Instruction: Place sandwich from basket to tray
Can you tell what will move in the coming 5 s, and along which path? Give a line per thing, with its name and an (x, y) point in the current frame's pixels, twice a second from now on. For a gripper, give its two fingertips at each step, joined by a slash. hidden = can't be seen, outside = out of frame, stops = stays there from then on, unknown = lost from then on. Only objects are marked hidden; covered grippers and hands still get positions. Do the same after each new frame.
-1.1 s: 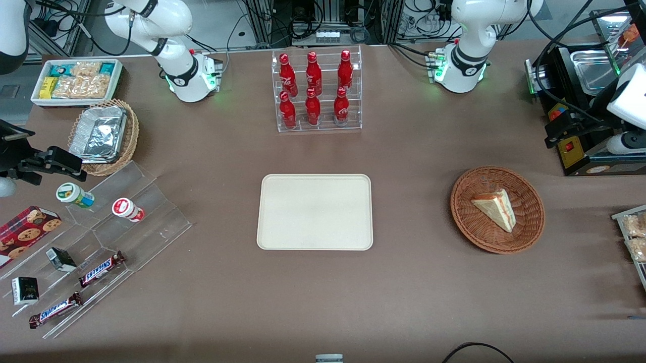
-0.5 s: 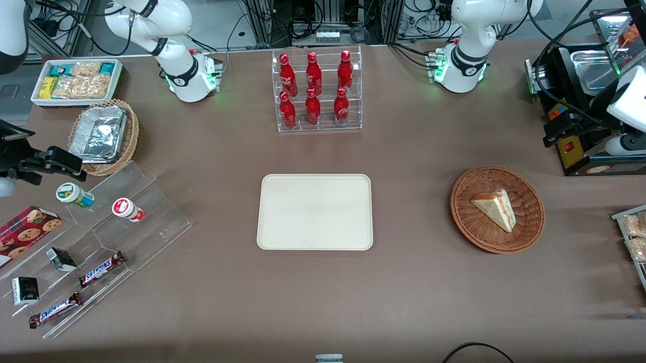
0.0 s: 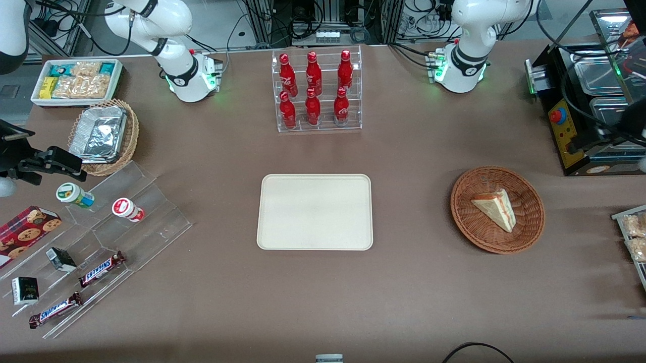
triangular sandwich: (496, 209) (496, 209) (496, 209) (496, 209) (496, 209) (496, 209) (498, 209) (482, 209) (420, 208) (358, 207) (347, 207)
gripper: (570, 150)/(610, 141) (564, 179)/(593, 162) (539, 201)/(559, 181) (510, 211)/(527, 191) (491, 215)/(507, 198) (488, 212)/(500, 200) (489, 206)/(499, 196) (482, 206)/(496, 200) (414, 205)/(429, 204) (349, 196)/(362, 196) (344, 197)/(356, 198)

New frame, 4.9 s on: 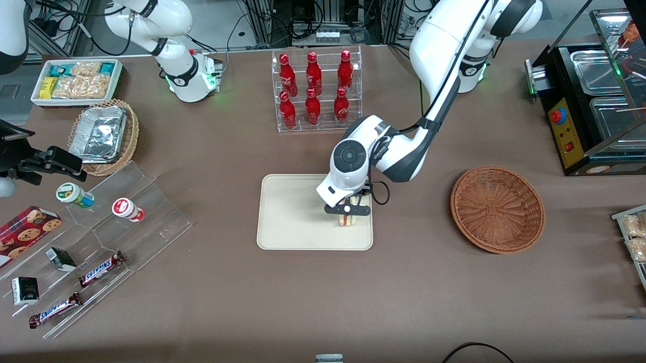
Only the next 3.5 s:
gripper: (342, 195)/(355, 195) (344, 202)/(357, 202) (338, 203)/(360, 204) (345, 200)/(375, 199) (415, 202)/(448, 194) (493, 191)/(528, 179) (530, 172)/(570, 165) (544, 157)/(587, 153)

